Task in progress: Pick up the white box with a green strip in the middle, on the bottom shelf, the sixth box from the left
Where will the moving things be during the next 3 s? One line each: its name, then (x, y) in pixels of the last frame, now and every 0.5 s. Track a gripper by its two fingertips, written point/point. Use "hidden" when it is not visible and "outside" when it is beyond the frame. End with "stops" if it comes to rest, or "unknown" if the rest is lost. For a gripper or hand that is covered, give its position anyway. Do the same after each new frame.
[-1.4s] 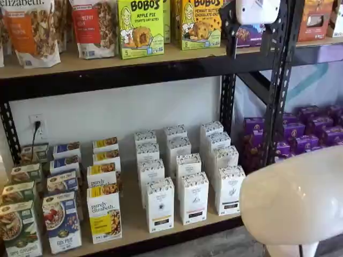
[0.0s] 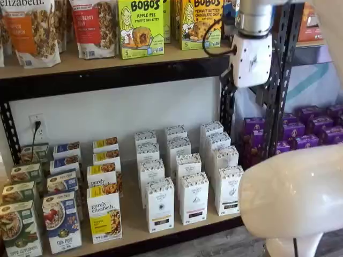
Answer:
robot gripper with black fingers: (229, 110)/(261, 107) (228, 136)/(256, 132) (227, 151)/(253, 147) (225, 164)/(250, 160) (222, 171)/(247, 166) (220, 176)/(244, 172) (219, 179)/(243, 175)

